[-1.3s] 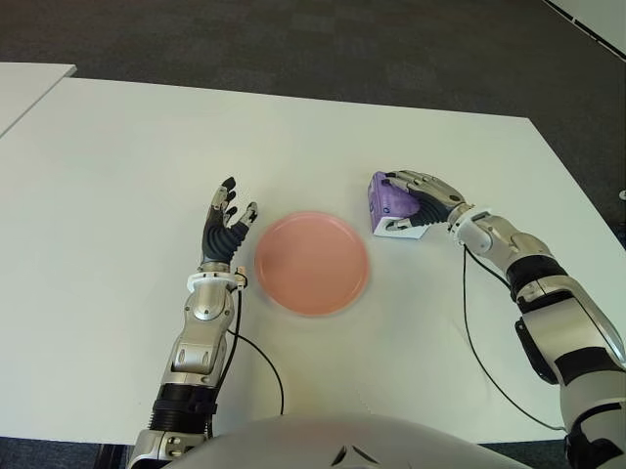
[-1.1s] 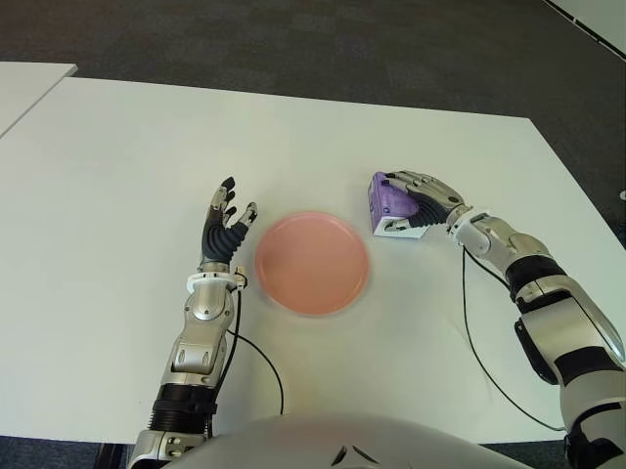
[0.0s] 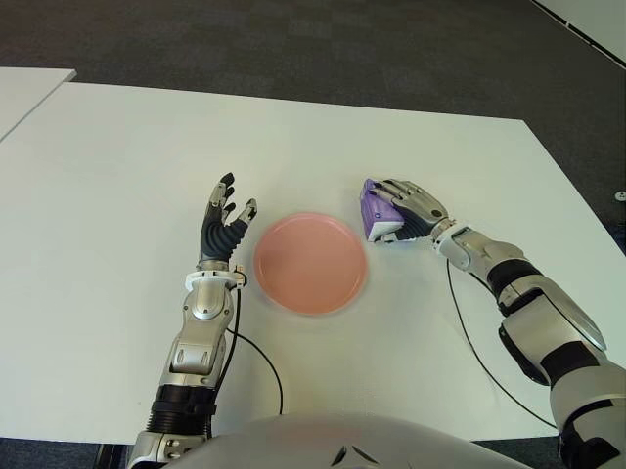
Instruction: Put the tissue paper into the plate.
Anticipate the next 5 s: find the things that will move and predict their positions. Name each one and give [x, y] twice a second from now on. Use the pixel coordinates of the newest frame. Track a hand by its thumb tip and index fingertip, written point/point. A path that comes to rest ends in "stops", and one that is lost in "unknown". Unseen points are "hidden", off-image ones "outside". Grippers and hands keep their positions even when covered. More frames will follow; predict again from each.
purple tissue pack: [386, 210] [386, 209] [386, 209] [385, 208] [384, 208] [383, 208] [383, 208] [383, 208] [379, 191] [367, 148] [353, 113]
right robot hand: [376, 240]/[370, 191] [373, 241]/[370, 190] [370, 241]/[371, 189] [368, 241]/[372, 188] [364, 238]/[373, 189] [362, 237]/[374, 191] [362, 237]/[374, 192] [362, 237]/[374, 192] [360, 223]/[371, 177] [354, 186]/[368, 135] [346, 157]/[364, 101]

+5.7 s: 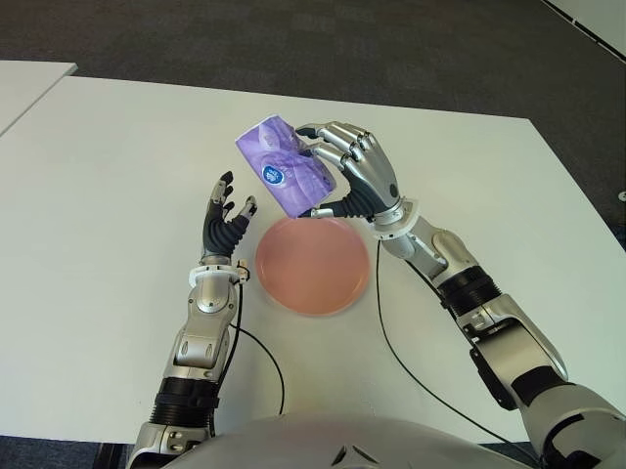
purple tissue pack: [286, 166] [291, 210] [307, 228] [312, 231] [317, 234] [322, 236] [326, 237] stops
right robot hand: [301, 215]/[301, 152] [309, 249]/[302, 192] [318, 265]/[309, 212] [322, 267]/[313, 219] [327, 269]/[317, 223] [332, 272]/[318, 225] [337, 277]/[312, 221] [340, 271]/[312, 213] [340, 243]/[317, 181] [376, 174]/[387, 100] [418, 154]/[461, 91]

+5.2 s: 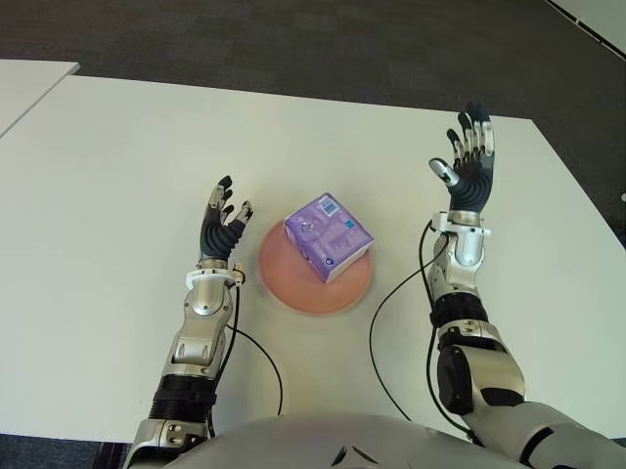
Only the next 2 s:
right robot hand: [431, 162]/[481, 107] [414, 190]/[461, 153] [398, 215]/[440, 193] [387, 223]/[422, 202] [381, 226]/[413, 203]

